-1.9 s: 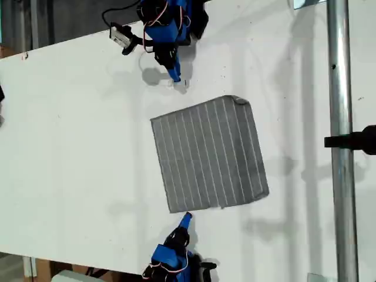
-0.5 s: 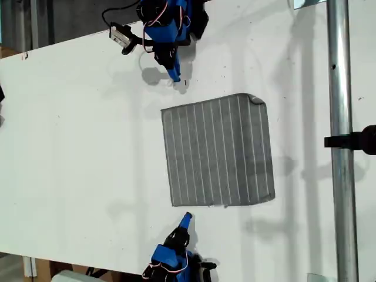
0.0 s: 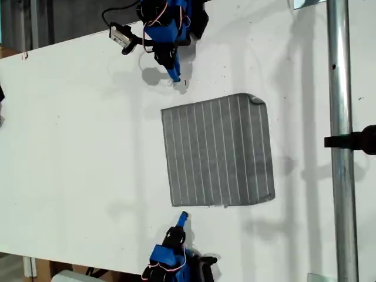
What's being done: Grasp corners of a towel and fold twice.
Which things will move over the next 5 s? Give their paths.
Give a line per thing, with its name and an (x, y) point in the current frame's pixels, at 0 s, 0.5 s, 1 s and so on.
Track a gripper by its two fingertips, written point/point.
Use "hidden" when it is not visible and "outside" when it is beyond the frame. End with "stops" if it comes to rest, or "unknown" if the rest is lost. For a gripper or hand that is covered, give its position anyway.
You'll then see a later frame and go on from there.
robot's left gripper: (186, 214)/(185, 216) (180, 213)/(180, 213) (179, 211)/(179, 212) (179, 211)/(179, 211) (179, 211)/(179, 211) (179, 211)/(179, 211) (179, 211)/(179, 211) (179, 211)/(179, 211) (180, 212)/(180, 213) (197, 203)/(197, 203) (232, 198)/(232, 198)
robot's right gripper: (178, 74)/(179, 70) (177, 75)/(178, 70) (168, 90)/(168, 90) (201, 97)/(201, 97) (223, 92)/(210, 86) (233, 93)/(220, 84) (243, 99)/(230, 90) (247, 107)/(245, 106) (244, 110)/(244, 110) stops

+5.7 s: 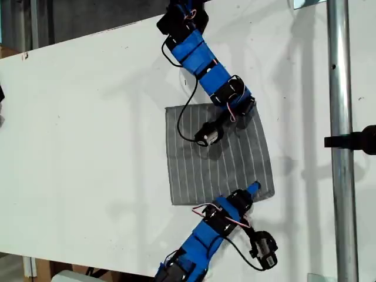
gray striped towel: (218, 154) (217, 154) (214, 156) (216, 159) (211, 162) (201, 165) (196, 165) (191, 166) stops
robot's left gripper: (247, 194)/(234, 204) (249, 195)/(237, 207) (244, 202)/(243, 203) (245, 201)/(245, 201) (243, 203)/(243, 203) (202, 203)/(202, 204) (181, 205)/(181, 205) (197, 202)/(197, 203) (193, 212)/(189, 227) (190, 216)/(190, 221) (194, 215)/(194, 220)
robot's right gripper: (243, 111)/(243, 111) (243, 111)/(243, 111) (242, 112)/(242, 112) (244, 113)/(244, 113) (248, 115)/(248, 115) (200, 126)/(200, 126) (169, 132)/(169, 131) (188, 126)/(188, 126) (181, 116)/(174, 107) (172, 87)/(170, 74) (180, 104)/(181, 89)

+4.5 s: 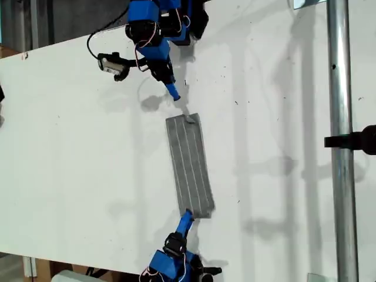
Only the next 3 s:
gray striped towel: (190, 166) (190, 166) (191, 164) (192, 149) (193, 115) (191, 130) (195, 131)
robot's right gripper: (173, 86)/(171, 73) (181, 106)/(182, 91) (182, 129)/(185, 117) (186, 112)/(186, 111) (183, 98)/(183, 98) (180, 130)/(180, 125) (154, 111)/(155, 111)

